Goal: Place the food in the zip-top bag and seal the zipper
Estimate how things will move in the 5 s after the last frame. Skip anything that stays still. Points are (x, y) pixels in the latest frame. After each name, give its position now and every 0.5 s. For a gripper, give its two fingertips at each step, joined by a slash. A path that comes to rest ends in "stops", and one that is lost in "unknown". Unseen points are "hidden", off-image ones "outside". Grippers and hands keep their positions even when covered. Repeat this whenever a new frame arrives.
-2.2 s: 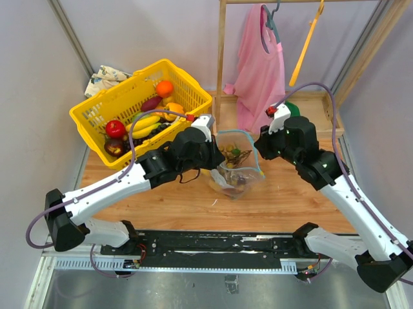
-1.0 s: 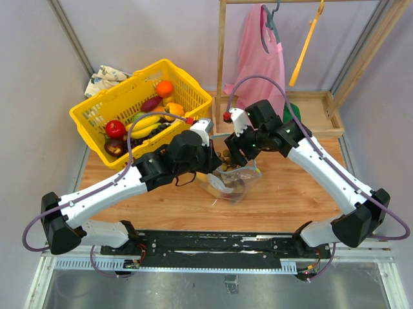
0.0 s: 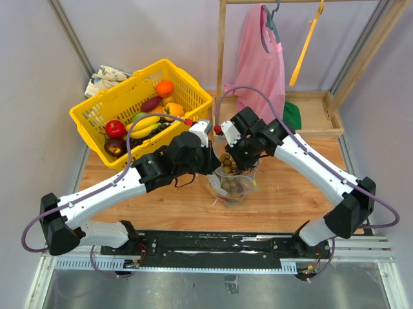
clear zip-top bag: (232, 173) (232, 173) (229, 176) (228, 176) (230, 175) (231, 173) (229, 173) (230, 171) (231, 168) (234, 162) (231, 163)
bunch of brown longans: (233, 174) (233, 175) (231, 179) (230, 176) (229, 171) (229, 168) (231, 175) (232, 173) (234, 170) (236, 164) (232, 164)
robot's left gripper: (220, 162)/(220, 162) (220, 163)/(220, 163) (220, 162)/(220, 162) (219, 163)/(219, 163) (218, 162)/(218, 162) (218, 163)/(218, 163) (218, 162)/(218, 162) (217, 162)/(217, 162) (217, 162)/(217, 162) (218, 156)/(218, 156) (217, 154)/(217, 154)
robot's right gripper: (239, 169)/(240, 167) (237, 170)/(243, 162) (235, 176)/(241, 167) (236, 175)/(237, 174) (236, 160)/(237, 159) (232, 163)/(235, 161) (229, 171)/(238, 163) (247, 157)/(258, 149) (250, 159)/(254, 157) (254, 148)/(255, 148) (253, 151)/(255, 150)

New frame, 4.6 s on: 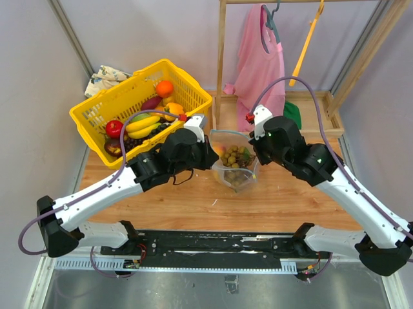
clear zip-top bag: (234, 160) (230, 164) (228, 169) (226, 171) (224, 173) (221, 175) (222, 174) (230, 168) (234, 165) (232, 169) (230, 172)
bunch of brown longans: (237, 162) (231, 164) (231, 169) (229, 171) (226, 174) (224, 176) (226, 173) (230, 165) (232, 163) (232, 169) (231, 172)
robot's right gripper: (255, 148)/(255, 148) (251, 151)/(254, 149) (242, 155)/(251, 146) (239, 176)/(248, 163) (242, 185)/(250, 173) (245, 186)/(251, 178) (246, 183)/(247, 182) (248, 166)/(248, 166) (243, 163)/(244, 163) (242, 175)/(242, 174) (236, 171)/(237, 170)

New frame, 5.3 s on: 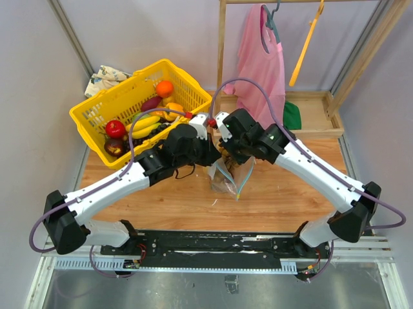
robot's right gripper: (234, 156)/(235, 155) (227, 151)/(235, 144) (241, 160)/(250, 155) (241, 164)/(250, 162) (239, 157)/(242, 156) (233, 149)/(234, 149) (235, 144)/(236, 143) (223, 150)/(224, 149) (220, 152)/(232, 144) (231, 156)/(239, 151) (227, 156)/(227, 155)

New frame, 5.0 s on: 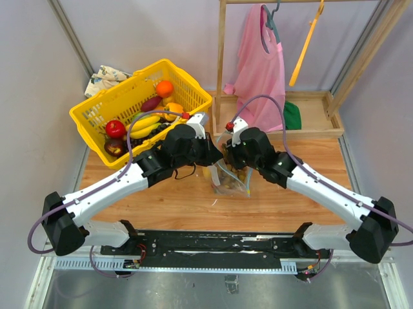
clear zip-top bag: (228, 166) (226, 168) (225, 169) (223, 171) (223, 171) (223, 170) (233, 161) (240, 166) (247, 165) (250, 164) (252, 164)
bunch of brown longans: (233, 170) (230, 171) (228, 172) (226, 173) (225, 173) (226, 172) (236, 165) (241, 169) (248, 168) (252, 167) (253, 165)
robot's left gripper: (223, 155)/(223, 155) (220, 154)/(220, 154) (219, 153)/(219, 153) (219, 153)/(219, 153) (219, 153)/(219, 153) (219, 152)/(219, 152) (218, 153)/(219, 153) (205, 141)/(217, 141) (163, 116)/(181, 114) (146, 120)/(162, 116) (156, 138)/(172, 134)
robot's right gripper: (228, 156)/(228, 156) (217, 152)/(219, 151) (222, 157)/(232, 150) (243, 159)/(256, 152) (244, 167)/(255, 163) (246, 166)/(247, 166) (252, 155)/(252, 154) (258, 152)/(259, 151) (263, 147)/(264, 147) (267, 145)/(268, 144) (266, 144)/(267, 143)

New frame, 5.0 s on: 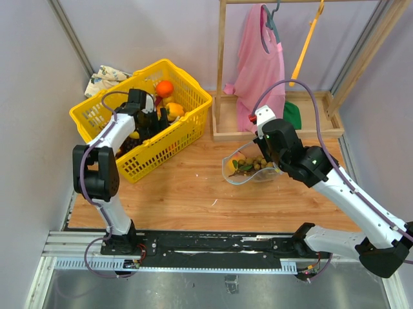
small orange pumpkin: hidden hidden hidden hidden hidden hidden hidden (151, 108) (187, 119) (223, 144) (240, 159)
robot's left gripper: (156, 138)/(172, 134) (160, 139)/(175, 135) (162, 134)/(170, 132) (157, 137)/(173, 132) (159, 147)/(176, 141) (160, 147)/(175, 142) (151, 133)/(167, 129) (148, 115)/(165, 113) (184, 118)/(199, 122) (223, 141)/(235, 153) (236, 155)/(251, 166)

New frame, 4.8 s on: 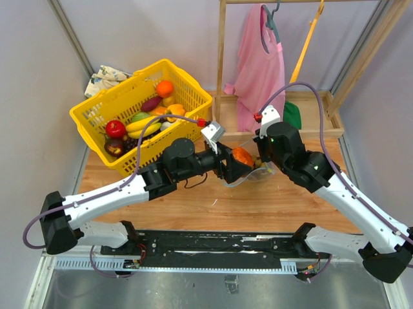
clear zip-top bag: (247, 164) (247, 163) (246, 164) (243, 166) (241, 166) (241, 165) (240, 164) (240, 162) (240, 159) stops
bunch of brown longans: (249, 165) (251, 166) (250, 169) (249, 171) (249, 170) (248, 170) (246, 168) (243, 166) (242, 164) (241, 162) (243, 167)
small orange pumpkin: (241, 159) (238, 158) (235, 155) (233, 162) (233, 163) (232, 164) (234, 164) (236, 163) (239, 159) (242, 157) (244, 159)
robot's left gripper: (238, 154)/(251, 166) (232, 157)/(248, 165) (226, 152)/(245, 156) (222, 151)/(244, 154) (214, 148)/(235, 151) (198, 166)/(212, 166) (204, 167)/(207, 167) (218, 150)/(218, 150) (218, 158)/(218, 158) stops
robot's right gripper: (260, 143)/(260, 143) (260, 143)/(260, 143) (252, 148)/(252, 147) (245, 151)/(246, 150) (246, 150)/(247, 150) (247, 149)/(248, 149) (247, 149)/(248, 149) (262, 145)/(263, 145) (257, 146)/(257, 145) (261, 141)/(261, 141) (267, 140)/(267, 140)

